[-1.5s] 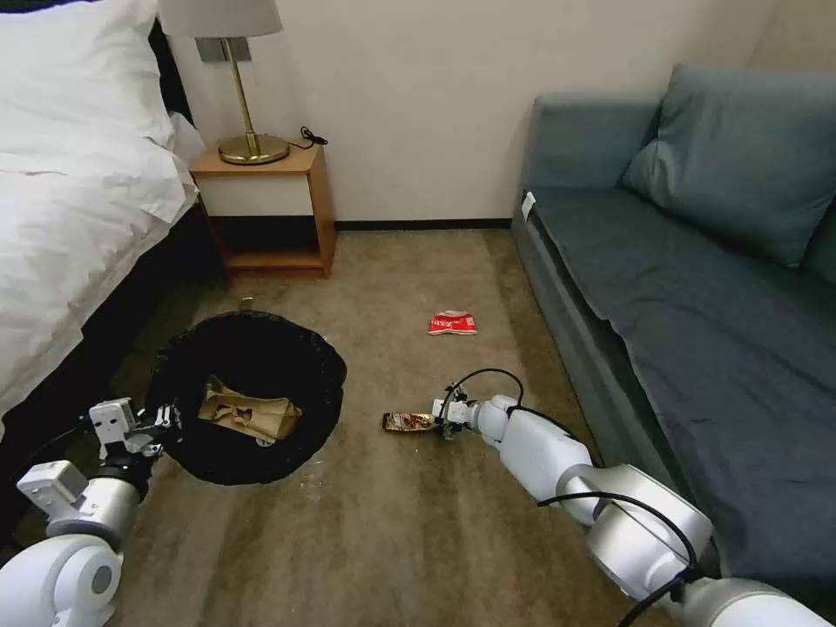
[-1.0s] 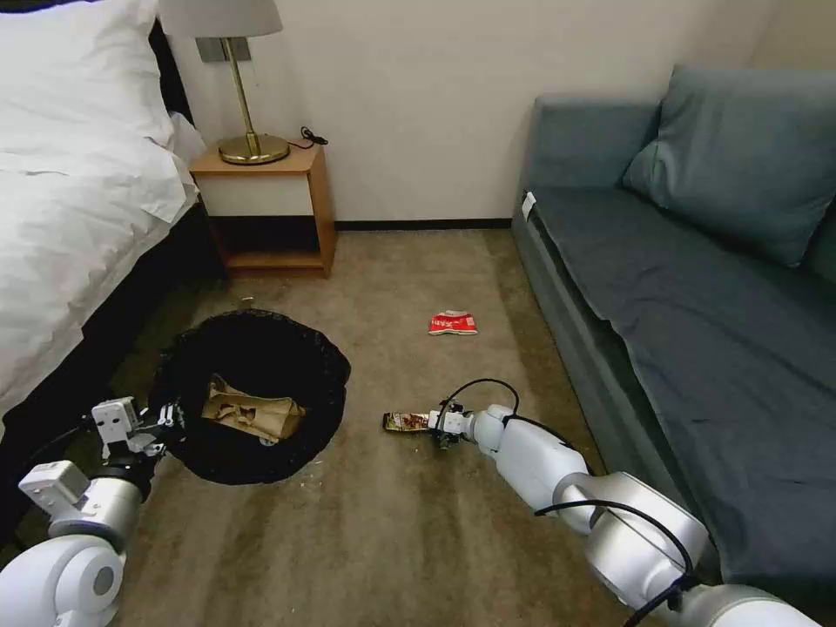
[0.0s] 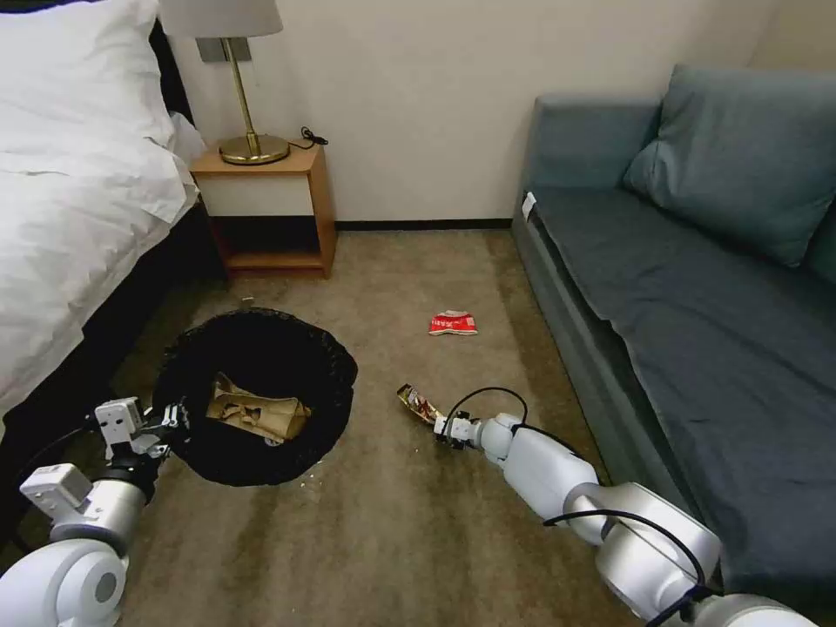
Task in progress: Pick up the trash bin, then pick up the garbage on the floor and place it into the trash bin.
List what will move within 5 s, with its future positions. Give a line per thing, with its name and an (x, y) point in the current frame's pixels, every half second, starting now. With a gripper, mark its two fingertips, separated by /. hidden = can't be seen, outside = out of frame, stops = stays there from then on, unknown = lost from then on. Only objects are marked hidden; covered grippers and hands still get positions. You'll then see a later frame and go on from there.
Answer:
trash bin with black liner: (255, 397) (257, 394) (260, 391) (263, 388) (269, 393) (272, 391) (266, 388) (264, 389) (257, 392) (250, 394) (243, 397)
gold snack wrapper: (422, 408) (381, 367) (339, 326) (298, 285) (229, 378) (239, 367) (243, 370) (252, 408) (245, 411) (238, 415) (231, 419)
robot's left gripper: (185, 384)/(186, 384) (187, 383)/(188, 383) (191, 386)/(192, 385) (196, 379)/(197, 378) (199, 379)/(200, 379) (206, 382)/(207, 381) (207, 379)/(208, 379) (200, 380)/(201, 379) (199, 382)/(200, 382) (186, 398)/(187, 397) (182, 398)/(183, 398)
robot's right gripper: (443, 430)/(443, 430) (450, 383)/(450, 383) (528, 214)/(528, 214) (360, 303)/(359, 303) (283, 393)/(283, 394) (266, 406)/(266, 407) (279, 396)/(279, 397) (285, 382)/(283, 413) (282, 352)/(277, 421) (309, 203)/(274, 282) (454, 144)/(395, 166)

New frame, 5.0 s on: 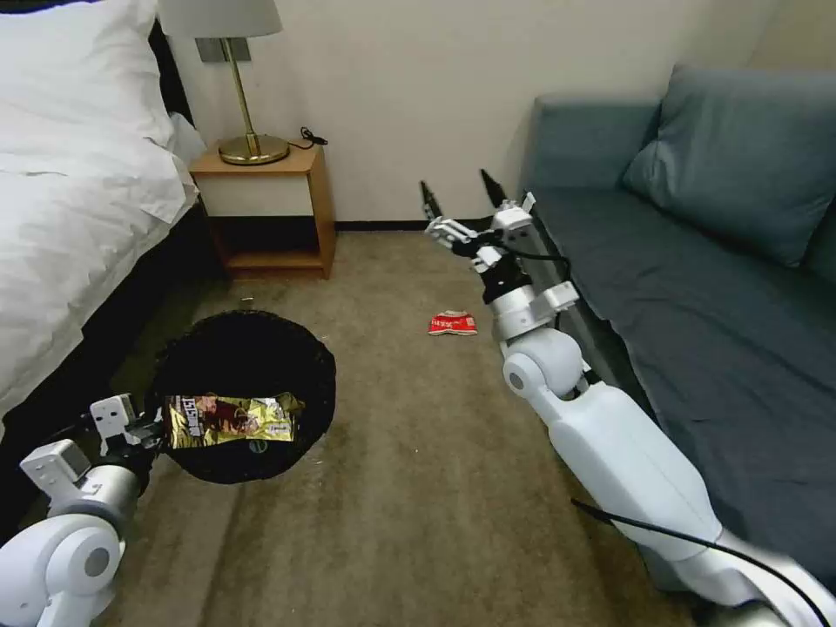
trash bin with black liner: (243, 397) (243, 397) (244, 397) (244, 397) (242, 396) (241, 396) (239, 393) (237, 389) (248, 386) (258, 386) (260, 390)
gold snack wrapper: (231, 419) (235, 422) (239, 424) (241, 426) (240, 425) (239, 425) (238, 422) (236, 419) (247, 415) (258, 414) (259, 418)
red and white packet: (452, 323) (453, 337) (454, 351) (455, 368) (459, 398) (463, 428) (467, 458) (470, 484) stops
robot's left gripper: (182, 398)/(183, 398) (176, 396)/(177, 395) (179, 396)/(179, 396) (179, 395)/(180, 395) (178, 396)/(178, 395) (175, 394)/(175, 394) (175, 394)/(176, 394) (174, 393)/(175, 393) (172, 389)/(173, 389) (173, 383)/(174, 383) (194, 380)/(195, 379)
robot's right gripper: (454, 144)/(395, 166) (500, 180)/(443, 188) (513, 216)/(459, 221) (504, 262)/(452, 271) (503, 265)/(452, 275) (502, 267)/(450, 278) (501, 272)/(450, 283) (496, 279)/(445, 291) (491, 284)/(441, 297) (477, 348)/(450, 393) (496, 459)/(513, 508)

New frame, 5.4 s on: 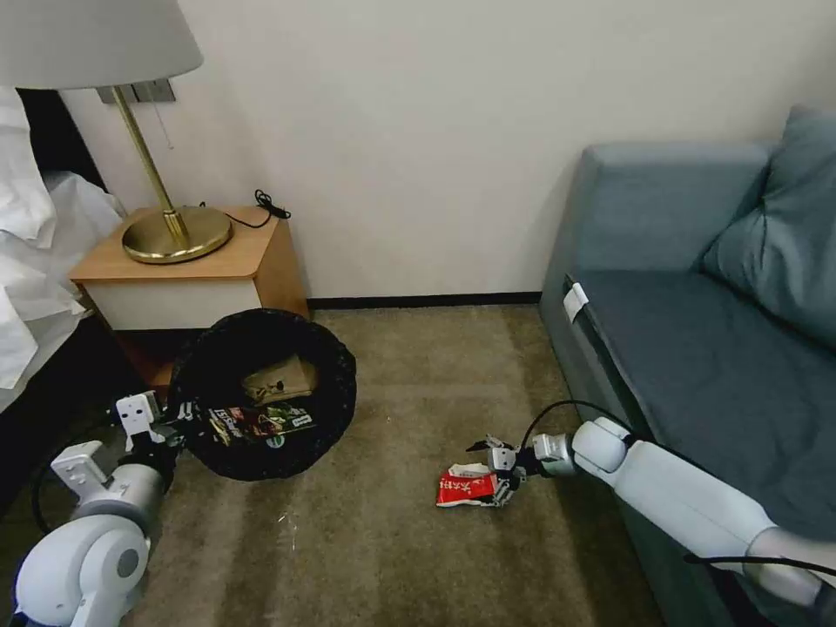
red and white packet: (470, 487) (470, 487) (470, 487) (470, 487) (470, 487) (469, 487) (471, 476) (486, 385) (428, 321) (316, 306) (261, 318)
robot's right gripper: (476, 445)/(487, 494) (475, 450)/(480, 498) (470, 456)/(473, 503) (475, 453)/(477, 498) (473, 455)/(475, 499) (470, 467)/(471, 492) (469, 483)/(470, 484) (473, 461)/(473, 461) (506, 261)/(506, 261) (352, 273)/(352, 273) (228, 340)/(228, 340)

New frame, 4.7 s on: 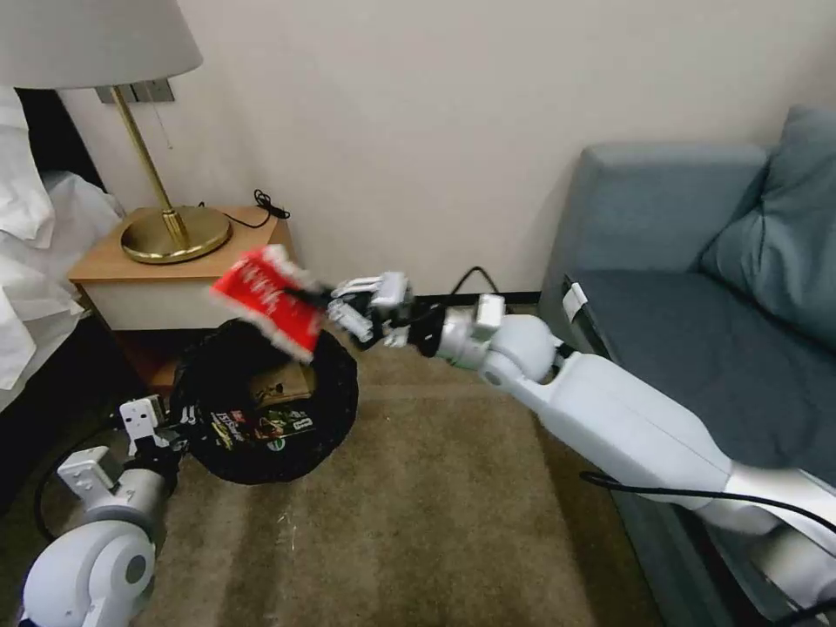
trash bin with black liner: (264, 398) (264, 400) (264, 401) (264, 403) (267, 405) (272, 426) (281, 474) stops
gold snack wrapper: (260, 426) (259, 428) (259, 430) (260, 433) (267, 440) (277, 464) (290, 515) hidden hidden hidden hidden
red and white packet: (272, 300) (254, 330) (235, 360) (242, 384) (279, 404) (302, 437) (306, 491) (301, 487) (297, 484) (293, 479) (287, 470)
robot's left gripper: (200, 392)/(200, 391) (196, 398)/(197, 398) (194, 397)/(195, 397) (194, 394)/(195, 393) (193, 398)/(194, 398) (220, 423)/(220, 423) (223, 499)/(224, 498) (220, 502)/(221, 501) (209, 507)/(225, 494) (187, 509)/(231, 475) (147, 430)/(215, 406)
robot's right gripper: (292, 292)/(292, 292) (220, 355)/(219, 356) (232, 370)/(232, 370) (246, 357)/(245, 374) (261, 269)/(250, 331) (420, 154)/(374, 205) (449, 230)/(405, 274) (451, 250)/(409, 296) (448, 261)/(407, 308) (441, 278)/(401, 326) (457, 276)/(415, 321)

